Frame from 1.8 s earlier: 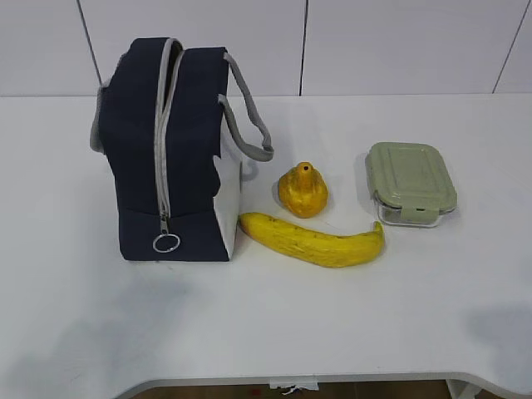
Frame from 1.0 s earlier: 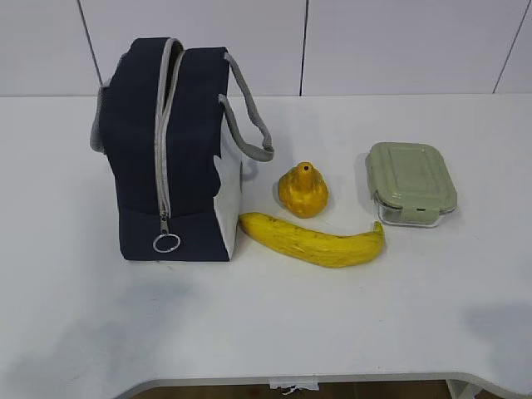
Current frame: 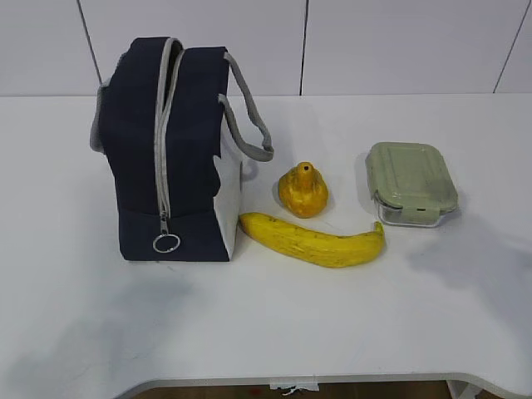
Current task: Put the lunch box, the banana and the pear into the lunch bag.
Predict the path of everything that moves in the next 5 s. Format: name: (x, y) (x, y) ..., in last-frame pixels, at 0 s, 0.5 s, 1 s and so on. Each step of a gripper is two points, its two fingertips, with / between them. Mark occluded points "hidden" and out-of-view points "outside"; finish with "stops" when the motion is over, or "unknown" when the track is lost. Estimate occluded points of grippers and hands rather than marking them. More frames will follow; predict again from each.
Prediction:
green-lidded lunch box: (411, 184) (411, 184) (411, 184) (411, 184) (411, 184) (411, 184) (411, 184) (410, 184) (404, 183) (400, 183) (400, 181)
robot's right gripper: outside (502, 192)/outside (530, 143)/outside (511, 158)/(523, 178) (489, 159)/(505, 188) (440, 166)/(456, 189) (426, 175)/(442, 198) (422, 172)/(437, 195) (416, 173)/(429, 193) (417, 173)/(427, 189) (417, 172)/(426, 188)

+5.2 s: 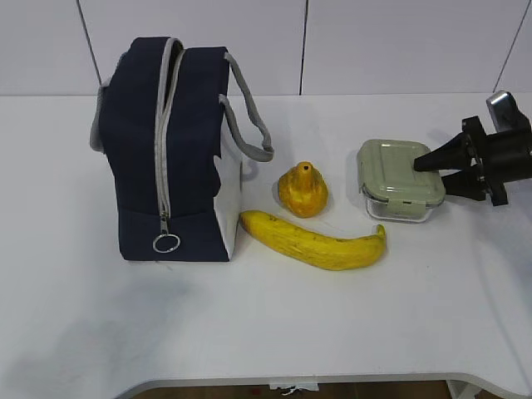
navy lunch bag: (173, 153) (173, 153) (173, 153) (173, 153) (173, 153) (172, 153) (173, 154) (177, 153) (173, 153) (161, 159) (156, 161)
green-lidded lunch box: (401, 180) (414, 134) (388, 82) (307, 38) (238, 30) (227, 34) (207, 55) (209, 87) (198, 108) (177, 130) (163, 134)
yellow pear: (303, 190) (303, 190) (303, 190) (303, 190) (303, 190) (303, 190) (303, 190) (321, 186) (343, 185) (358, 187) (360, 187)
robot's left gripper: outside outside outside outside (94, 65)/(120, 46) (116, 84)/(134, 74) (125, 81)/(126, 81) (131, 73)/(132, 73) (143, 61)/(143, 61) (128, 86)/(128, 86) (125, 89)/(125, 88)
robot's right gripper: (418, 169)/(428, 187) (433, 123)/(443, 143) (412, 65)/(422, 89) (322, 14)/(333, 42) outside/(280, 27) (258, 2)/(272, 32) (223, 12)/(240, 40) (244, 81)/(263, 97) (192, 91)/(213, 109) (193, 121)/(213, 137) (168, 111)/(188, 129)

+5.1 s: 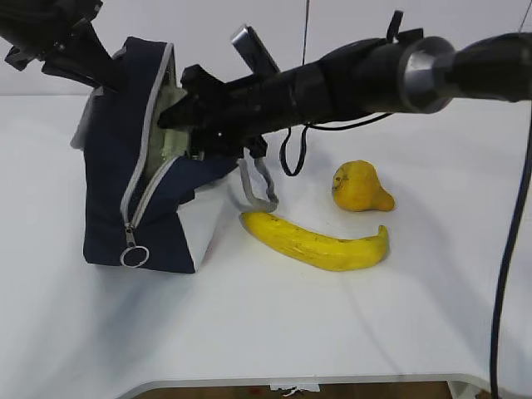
green-lidded lunch box: (161, 135) (161, 171) (163, 177) stops
robot's left gripper: (125, 89)/(125, 88) (123, 90)/(123, 90) (117, 95)/(117, 95) (116, 96)/(116, 95) (114, 96)/(114, 96) (107, 101)/(107, 101) stops
robot's right gripper: (168, 121)/(187, 139) (178, 165)/(196, 180) (172, 163)/(196, 185) (191, 141)/(221, 157) (244, 120)/(278, 120) (291, 136)/(327, 131) (308, 185)/(335, 170) (324, 220)/(345, 195) (310, 233)/(331, 205) (311, 256)/(331, 229) (308, 263)/(328, 236)

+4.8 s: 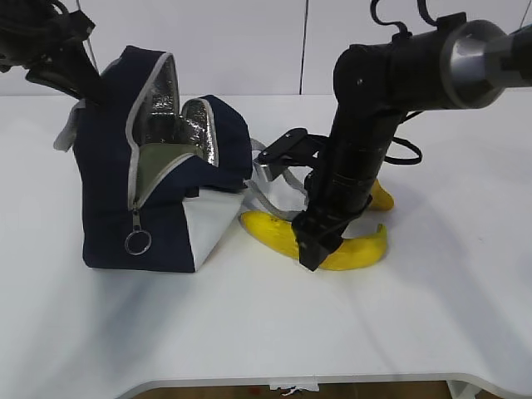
yellow banana: (314, 245) (318, 259) (322, 273) (298, 211) (274, 149) (225, 100) (150, 145) (145, 131) (141, 117) (154, 128) (152, 152)
robot's left gripper: (106, 101)/(106, 101) (106, 101)/(106, 101) (106, 101)/(106, 101) (106, 101)/(106, 101) (106, 101)/(106, 101) (111, 98)/(111, 98) (112, 98)/(112, 98) (111, 98)/(111, 98) (118, 92)/(118, 92) (123, 91)/(123, 91) (120, 87)/(120, 87)
robot's right gripper: (310, 261)/(330, 234) (309, 263)/(327, 240) (314, 283)/(325, 271) (323, 284)/(339, 275) (355, 266)/(373, 256) (194, 70)/(217, 81) (140, 110)/(157, 127) (123, 92)/(139, 112) (142, 73)/(154, 93) (140, 92)/(163, 121) (163, 72)/(191, 101)

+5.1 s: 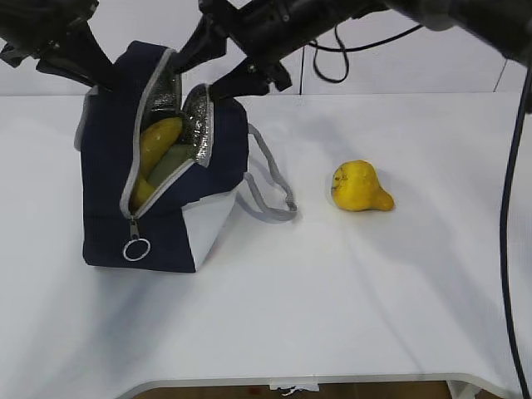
yellow pear: (360, 187) (360, 187) (360, 187) (360, 187) (360, 187) (357, 185) (328, 134) (251, 91) (170, 107) (165, 126) (162, 161)
robot's right gripper: (188, 67)/(218, 92) (284, 76)/(319, 80) (338, 126)/(378, 127) (342, 154)/(381, 153) (345, 179)/(383, 176) (342, 183)/(374, 181) (318, 132)/(346, 134) (248, 75)/(275, 87) (170, 97)/(196, 110) (162, 106)/(192, 121) (199, 93)/(234, 100)

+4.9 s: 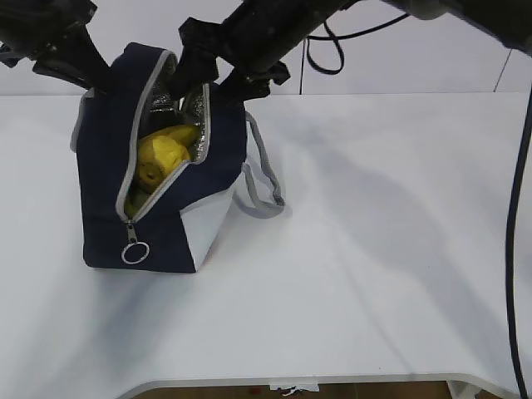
navy lunch bag: (155, 163) (155, 163) (155, 163) (160, 159) (169, 152) (241, 134) (274, 133) (276, 142) (278, 147) stops
yellow banana: (154, 161) (154, 161) (154, 161) (161, 158) (173, 154) hidden hidden hidden hidden hidden hidden
yellow pear: (162, 161) (162, 161) (162, 161) (166, 159) (173, 156) hidden hidden hidden hidden hidden hidden
robot's left gripper: (116, 90)/(116, 90) (116, 90)/(116, 90) (116, 90)/(116, 90) (116, 90)/(116, 90) (148, 70)/(148, 70) (224, 41)/(224, 41) (259, 66)/(259, 66) (257, 70)/(257, 70) (234, 88)/(256, 69) (185, 82)/(207, 64) (97, 77)/(129, 74)
robot's right gripper: (185, 90)/(220, 101) (233, 121)/(269, 124) (229, 137)/(262, 142) (226, 161)/(246, 165) (244, 130)/(245, 130) (300, 56)/(300, 56) (302, 71)/(302, 71) (295, 73)/(305, 71) (287, 51)/(318, 48) outside (346, 30)/(382, 28)

